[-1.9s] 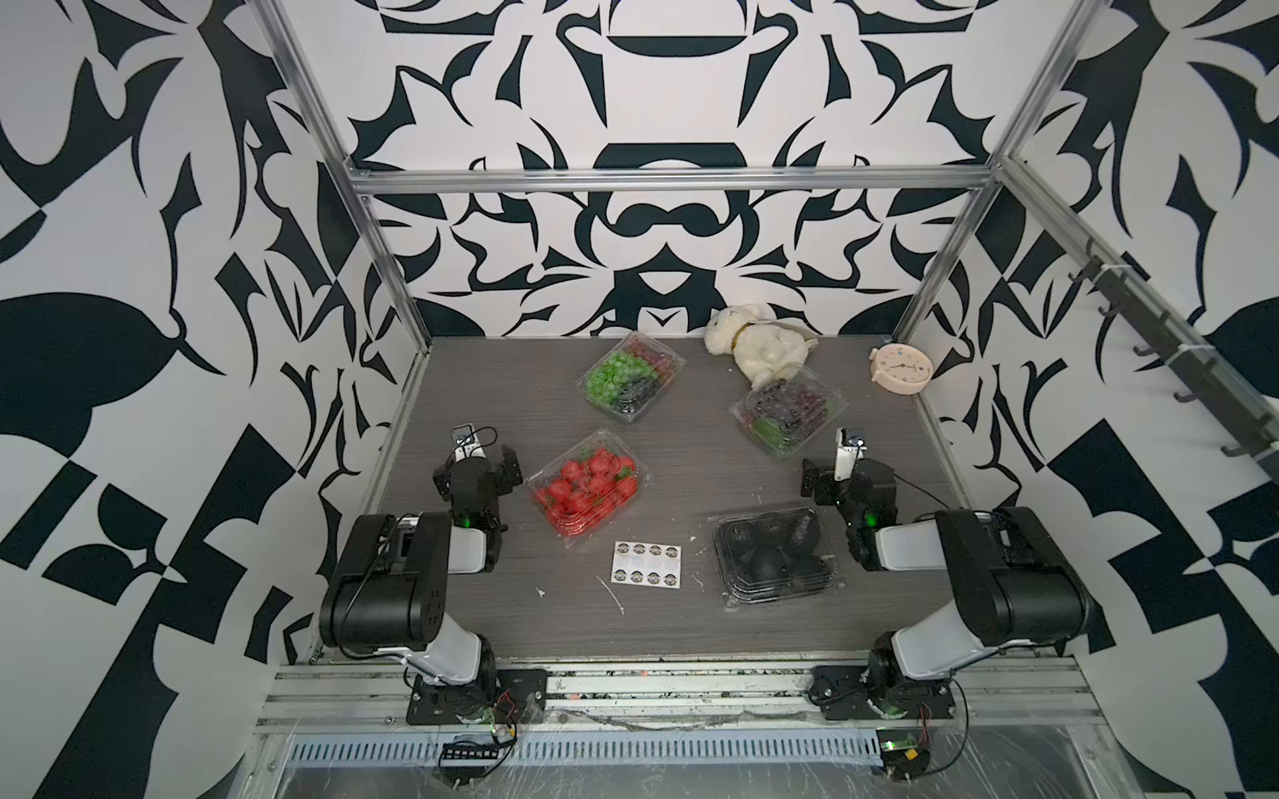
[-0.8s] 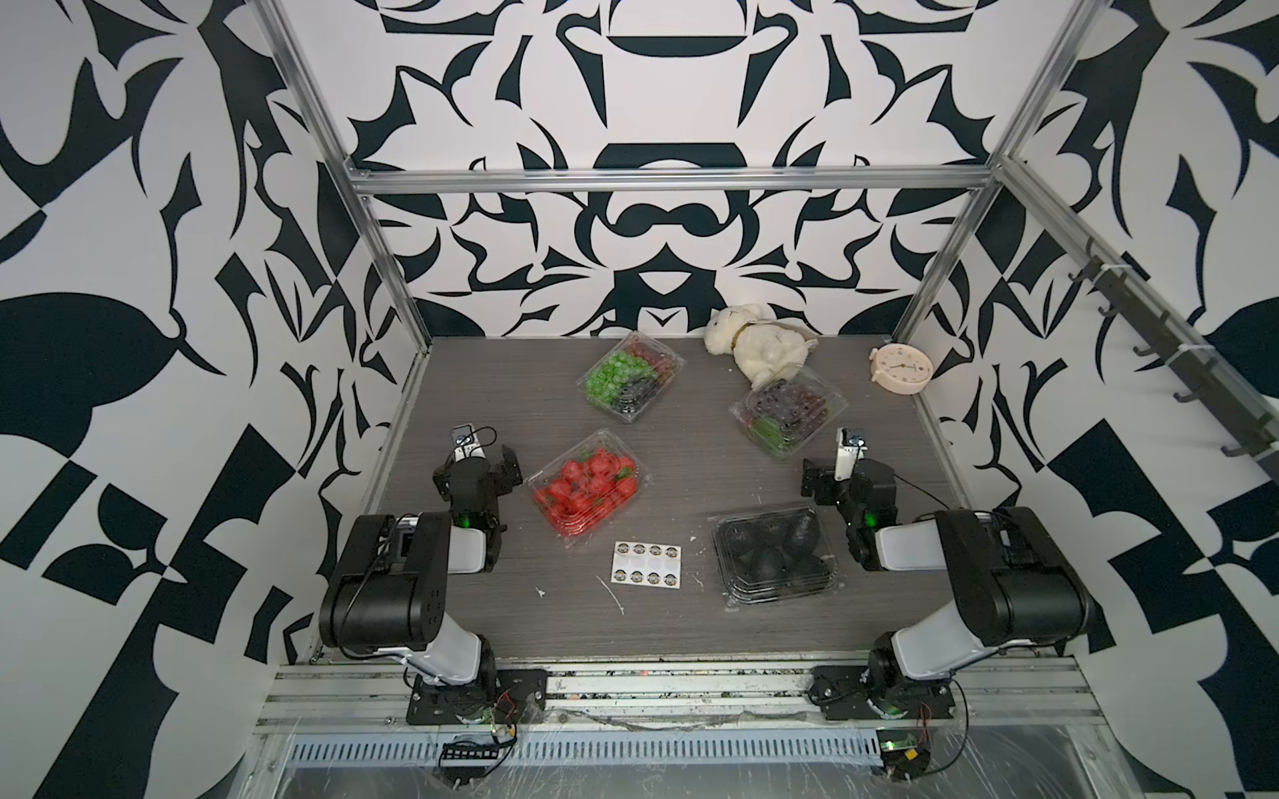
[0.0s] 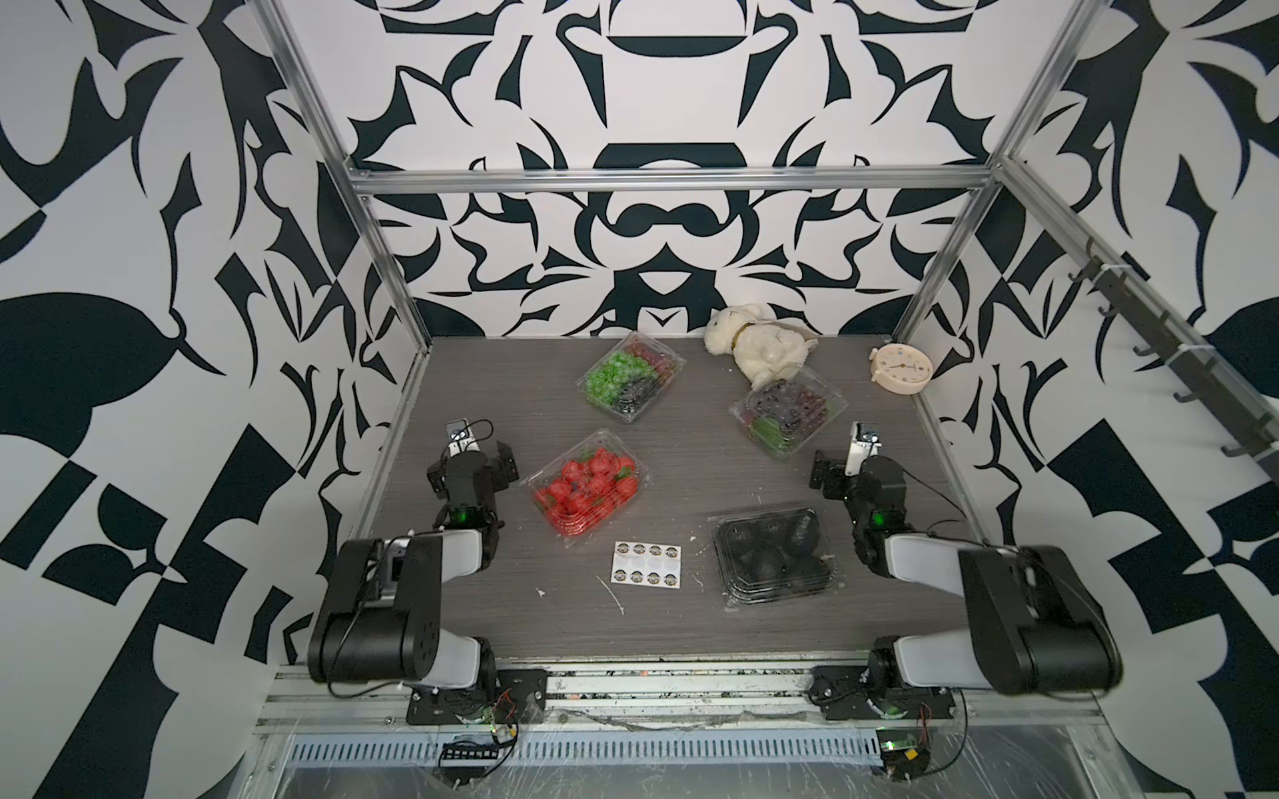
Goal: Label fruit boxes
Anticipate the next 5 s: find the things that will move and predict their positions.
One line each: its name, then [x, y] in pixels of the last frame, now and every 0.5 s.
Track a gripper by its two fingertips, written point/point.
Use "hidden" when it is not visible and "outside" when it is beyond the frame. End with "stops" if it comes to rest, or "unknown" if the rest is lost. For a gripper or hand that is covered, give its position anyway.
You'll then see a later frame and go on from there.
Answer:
clear box of dark avocados: [771, 553] [771, 553] [771, 553] [771, 553] [773, 556] [782, 565] [798, 584] [807, 594] [807, 583] [827, 562] [846, 544]
robot's left gripper: [448, 457]/[497, 444] [405, 426]/[446, 385] [524, 482]/[567, 457] [582, 547]/[611, 535] [596, 569]/[620, 557] [607, 563]/[632, 552] [621, 556]/[644, 546] [611, 563]/[635, 552] stops
robot's right gripper: [819, 451]/[868, 456] [857, 417]/[902, 439] [720, 468]/[766, 463] [665, 537]/[673, 535] [671, 563]/[676, 563] [670, 565]/[675, 565] [669, 566]/[673, 566] [671, 561]/[684, 559] [704, 621]/[718, 615] [772, 572]/[786, 573] [726, 565]/[748, 562]

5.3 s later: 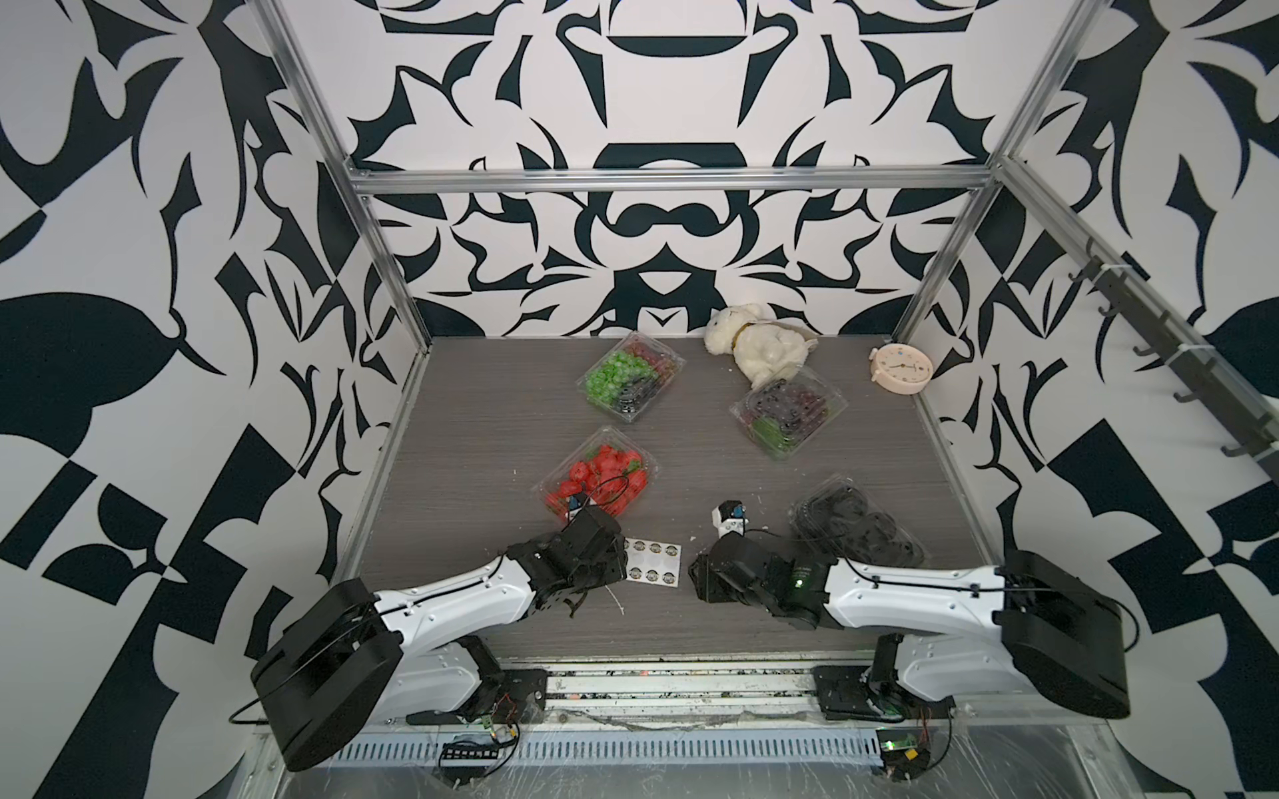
white sticker sheet: [646, 561] [643, 561] [638, 559] [633, 558] [632, 553] [633, 547] [648, 534] [677, 489] [697, 452] [691, 443] [669, 431]
robot's left gripper: [606, 562]/[626, 556] [620, 556]/[633, 552] [614, 555]/[627, 552] [580, 568]/[600, 560] [598, 560]/[615, 553] [606, 561]/[622, 555] [604, 554]/[622, 548] [621, 488]/[640, 480] [670, 449]/[683, 443] [683, 436]/[683, 436] [661, 419]/[661, 419]
robot's right gripper: [689, 568]/[713, 568] [657, 559]/[678, 566] [647, 560]/[666, 567] [658, 563]/[679, 569] [642, 558]/[661, 565] [631, 555]/[651, 561] [652, 561]/[660, 564] [687, 493]/[693, 496] [700, 464]/[705, 466] [702, 459]/[706, 461] [713, 440]/[735, 444]

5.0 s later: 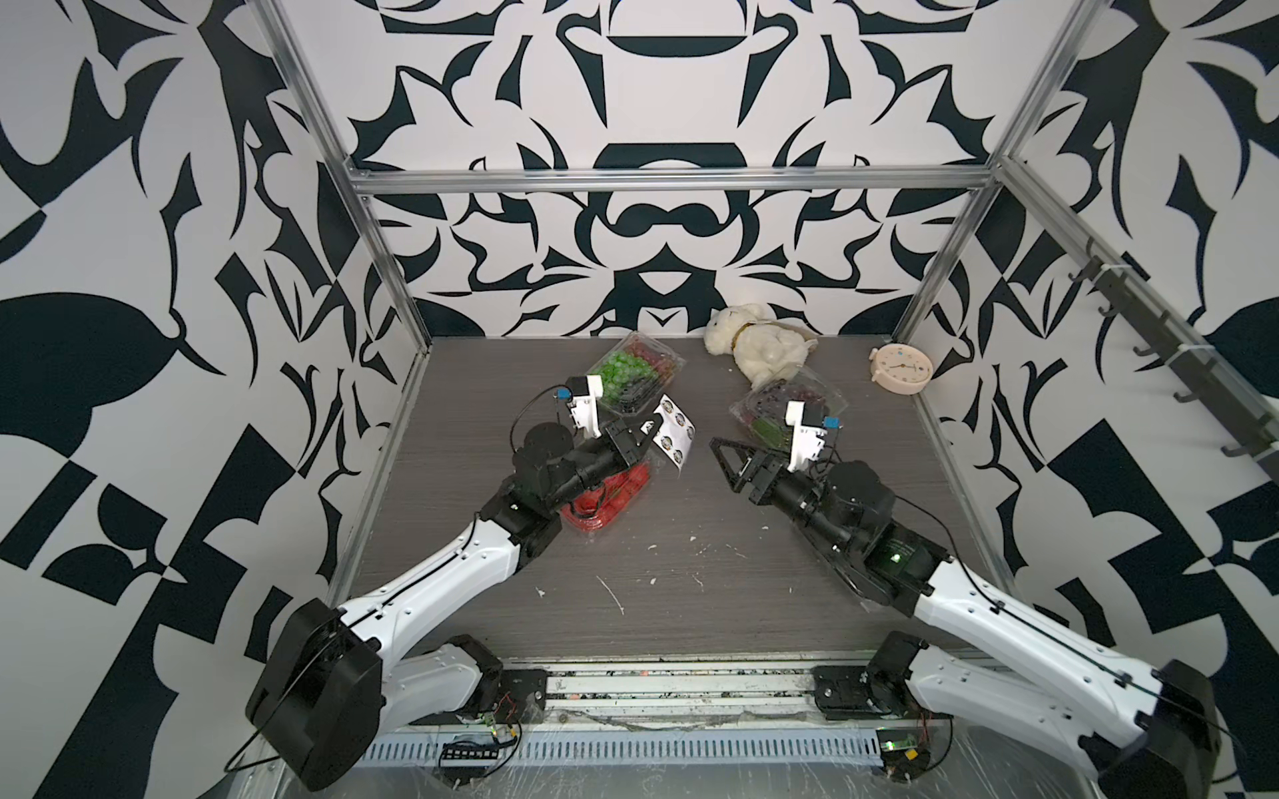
white sticker sheet: [669, 431] [677, 465] [679, 471] [686, 475] [690, 471] [697, 463] [701, 459] stops
robot's left gripper: [661, 419]/[661, 419] [672, 442]/[672, 442] [672, 443]/[672, 443] [675, 441]/[675, 441] [677, 442]/[677, 442] [668, 433]/[671, 432] [677, 424]/[677, 421] [681, 424]/[681, 423] [683, 424]/[683, 424] [689, 422]/[689, 422] [694, 424]/[694, 424]
robot's right gripper: [713, 440]/[735, 444] [696, 431]/[712, 431] [690, 432]/[691, 434] [687, 440]/[687, 440] [683, 443]/[683, 443] [693, 435]/[693, 435] stops

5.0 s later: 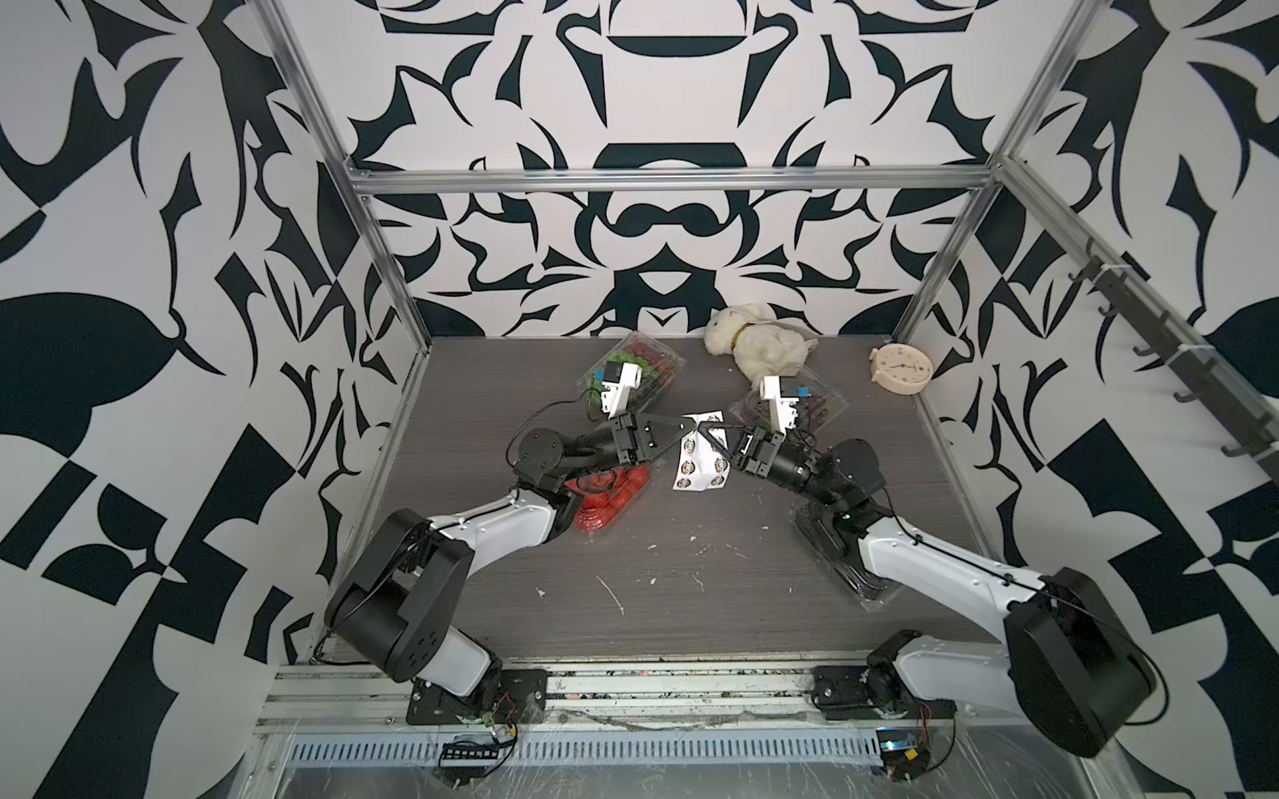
robot's right gripper: [700, 428]/[700, 428] [712, 427]/[710, 427] [706, 428]/[705, 428] [706, 428]/[706, 428] [708, 428]/[708, 428] [719, 430]/[719, 430] [722, 425]/[722, 425] stops

